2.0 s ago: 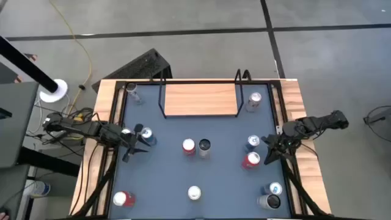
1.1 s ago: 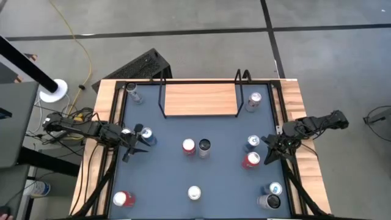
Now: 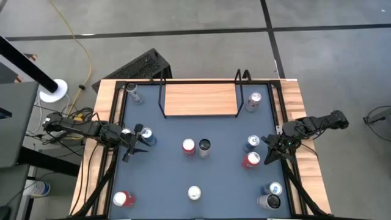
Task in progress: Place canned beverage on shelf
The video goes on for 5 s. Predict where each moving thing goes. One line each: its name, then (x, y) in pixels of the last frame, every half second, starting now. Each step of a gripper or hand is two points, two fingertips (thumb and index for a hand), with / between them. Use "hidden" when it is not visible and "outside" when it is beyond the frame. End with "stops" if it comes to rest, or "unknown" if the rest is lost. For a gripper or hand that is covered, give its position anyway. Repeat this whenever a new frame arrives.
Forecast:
blue and silver slim can: (148, 136) (148, 136) (148, 136) (148, 136) (148, 136) (148, 136) (148, 136) (148, 136) (148, 136) (148, 136) (161, 121)
robot's left gripper: (151, 146)/(149, 151) (151, 146)/(148, 151) (152, 143)/(151, 148) (153, 139)/(152, 144) (154, 131)/(153, 136) (153, 121)/(153, 126) (150, 118)/(153, 128) (152, 123)/(154, 136) (150, 125)/(152, 138) (150, 127)/(152, 139) (154, 129)/(154, 138)
robot's right gripper: (265, 164)/(265, 164) (265, 164)/(265, 164) (265, 164)/(265, 164) (254, 148)/(254, 148) (255, 129)/(255, 129) (247, 118)/(248, 115) (235, 117)/(237, 106) (229, 120)/(231, 109) stops

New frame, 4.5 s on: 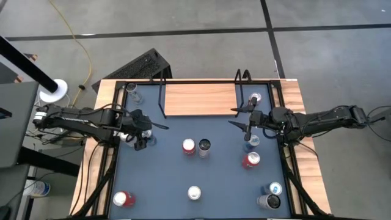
blue and silver slim can: (148, 136) (161, 121) (173, 105) (179, 88) (174, 82) (175, 81) (174, 82) (174, 82) (173, 85) (175, 89) (174, 91)
hand on the left: outside outside outside outside outside outside outside (139, 208)/(145, 194) (141, 209)/(147, 195) (145, 214)/(153, 200) (146, 218)/(155, 205)
robot's left gripper: (150, 127)/(152, 139) (154, 129)/(154, 138) (176, 104)/(175, 115) (179, 75)/(179, 84) (176, 72)/(176, 80) (177, 71)/(178, 78) (176, 74)/(176, 81) (175, 75)/(175, 83) (177, 74)/(174, 82) (179, 82)/(176, 90) (181, 82)/(178, 92)

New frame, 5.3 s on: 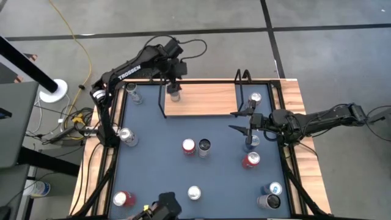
blue and silver slim can: (174, 92) (174, 92) (174, 92) (174, 92) (174, 91) (175, 90) (173, 86) stops
hand on the left: (146, 219)/(154, 207) outside outside outside outside (150, 219)/(153, 208) (145, 212)/(148, 198) (143, 209)/(147, 193) (143, 208)/(148, 193) (144, 207)/(149, 192) (145, 206)/(150, 190)
robot's left gripper: (181, 78)/(182, 88) (172, 77)/(178, 84) (174, 79)/(179, 86) (173, 82)/(178, 90) (174, 83)/(178, 89) (176, 82)/(175, 90) (173, 77)/(171, 85) (174, 74)/(171, 82) stops

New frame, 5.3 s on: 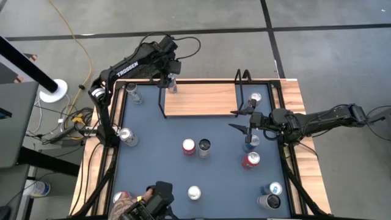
robot's left gripper: (175, 72)/(173, 81) (176, 73)/(174, 83) (177, 77)/(175, 87) (164, 119)/(160, 129) (161, 124)/(160, 134) (162, 120)/(161, 130) stops
robot's right gripper: (229, 123)/(231, 112) (229, 123)/(231, 112) (228, 127)/(229, 116) (213, 146)/(212, 135) (206, 148)/(203, 137) (209, 149)/(204, 140) (205, 147)/(199, 137) (200, 146)/(195, 135) (199, 148)/(195, 137) (199, 147)/(195, 137) (195, 145)/(191, 131)

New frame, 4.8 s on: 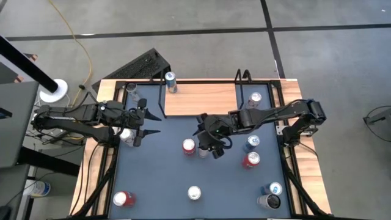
silver can with black top: (205, 149) (205, 149) (205, 149) (205, 149) (205, 149) (205, 148) (207, 144) (207, 135) (202, 107) (196, 88) (192, 86)
robot's left gripper: (162, 120)/(161, 130) (162, 120)/(161, 130) (162, 120)/(161, 130) (162, 120)/(161, 130) (162, 120)/(161, 130) (162, 120)/(161, 130) (162, 120)/(161, 130) (162, 120)/(161, 130) (162, 120)/(161, 130) (161, 113)/(161, 123) (160, 110)/(160, 120)
robot's right gripper: (197, 147)/(193, 136) (198, 152)/(192, 134) (204, 155)/(196, 138) (205, 155)/(196, 139) (208, 153)/(200, 140) (207, 151)/(202, 143) (209, 151)/(204, 142) (210, 138)/(207, 129) (204, 108)/(204, 99) (196, 83)/(198, 76) (192, 87)/(193, 79)

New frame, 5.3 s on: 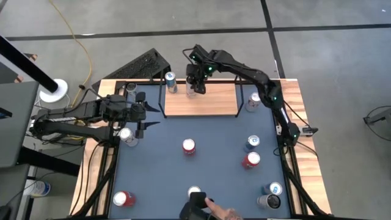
hand on the right: (211, 213)/(206, 199) (200, 205)/(207, 204) (202, 208)/(206, 204) (203, 210)/(206, 205) (203, 212)/(205, 206) (203, 211)/(205, 204) (204, 215)/(206, 206) outside outside outside outside
robot's left gripper: (160, 111)/(160, 121) (160, 111)/(160, 121) (160, 111)/(160, 121) (160, 111)/(160, 121) (160, 111)/(160, 121) (160, 111)/(160, 121) (160, 112)/(160, 122) (160, 112)/(160, 122) (154, 113)/(153, 122) (148, 112)/(148, 117) (149, 126)/(149, 126)
robot's right gripper: (191, 87)/(192, 79) (188, 89)/(189, 79) (188, 91)/(189, 82) (187, 89)/(188, 79) (187, 89)/(189, 79) (187, 90)/(189, 79) (187, 89)/(188, 75) (197, 94)/(196, 82) (198, 98)/(198, 98) (196, 101)/(196, 101) (195, 101)/(195, 101)

